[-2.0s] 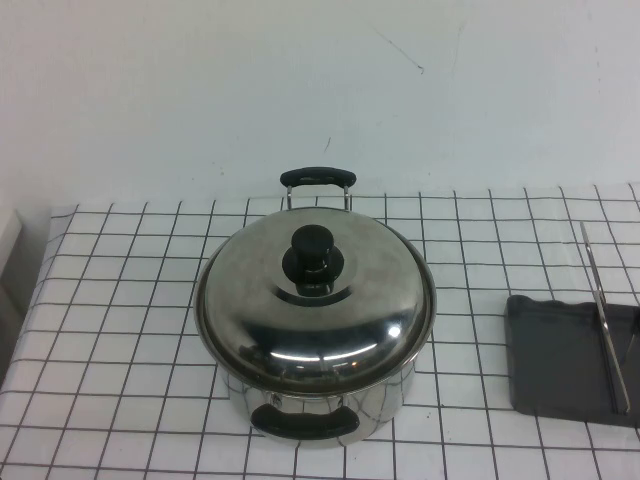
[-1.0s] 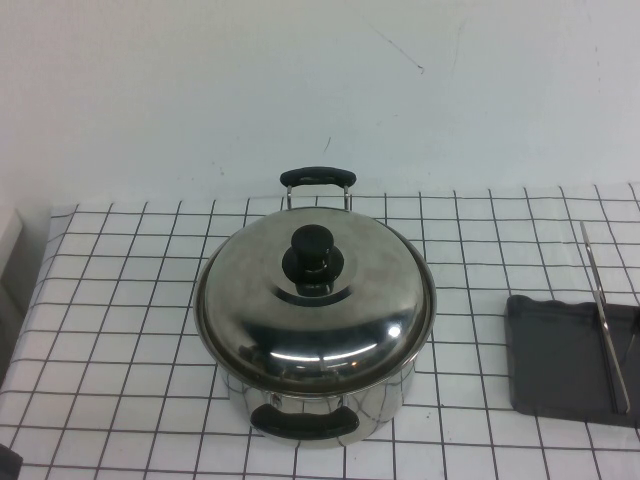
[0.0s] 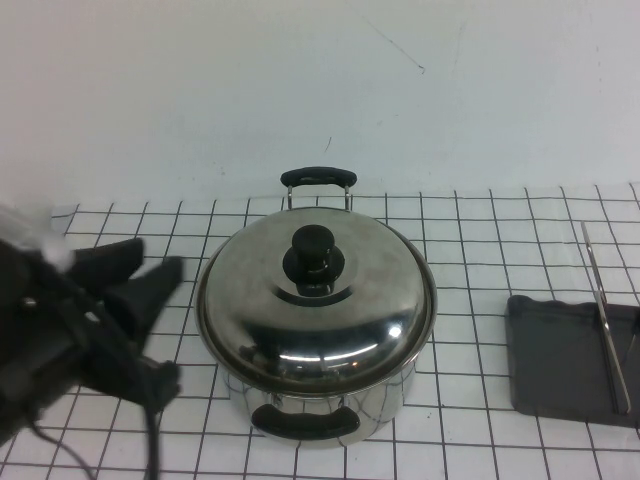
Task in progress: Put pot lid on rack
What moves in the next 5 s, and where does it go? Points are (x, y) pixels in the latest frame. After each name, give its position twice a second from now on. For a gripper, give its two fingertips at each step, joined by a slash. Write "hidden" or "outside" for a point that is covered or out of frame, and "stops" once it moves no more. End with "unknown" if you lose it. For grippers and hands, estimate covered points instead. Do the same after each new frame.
steel pot lid with black knob: (314, 298) (314, 298) (314, 298) (314, 296) (360, 281) (417, 265) (470, 240) (500, 197) (514, 191) (527, 185) (558, 197)
robot's left gripper: (154, 244)/(182, 257) (282, 214)/(347, 245) (308, 216)/(368, 239) (322, 224)/(352, 233) (325, 90)/(361, 100) (389, 107)/(413, 101) (413, 157)/(430, 148) (467, 87)/(487, 83) (480, 122)/(501, 121) (477, 114)/(497, 111) (459, 111)/(489, 109)
robot's right gripper: outside outside outside outside outside outside outside outside outside (596, 124)/(606, 148) (566, 122)/(569, 125)

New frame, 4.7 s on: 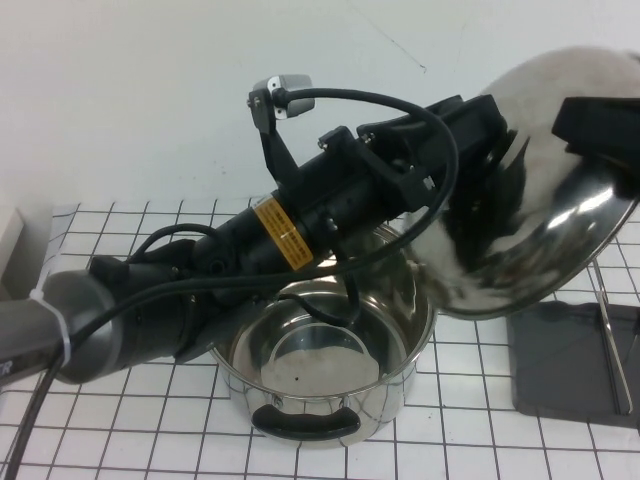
steel pot lid with black knob: (533, 183) (574, 206) (616, 229) (631, 247) (629, 263) (628, 278) (627, 284) stops
robot's left gripper: (476, 109)/(496, 106) (423, 121)/(452, 121) (333, 185)/(333, 186) (329, 253)/(329, 253) (323, 258)/(324, 258) (299, 234)/(299, 234) (175, 234)/(175, 235) (12, 361)/(13, 361) (30, 445)/(30, 446) (42, 457)/(42, 457) (43, 457)/(44, 458)
robot's right gripper: (569, 121)/(576, 131) (593, 113)/(598, 114) outside (636, 243)/outside (618, 249)/outside outside outside outside outside outside outside

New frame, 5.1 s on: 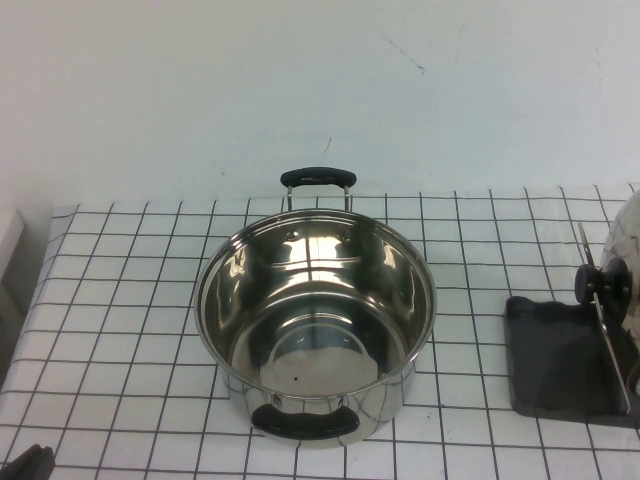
robot's left gripper: (43, 457)/(44, 458) (44, 458)/(44, 458) (44, 458)/(44, 458) outside outside outside outside outside stops

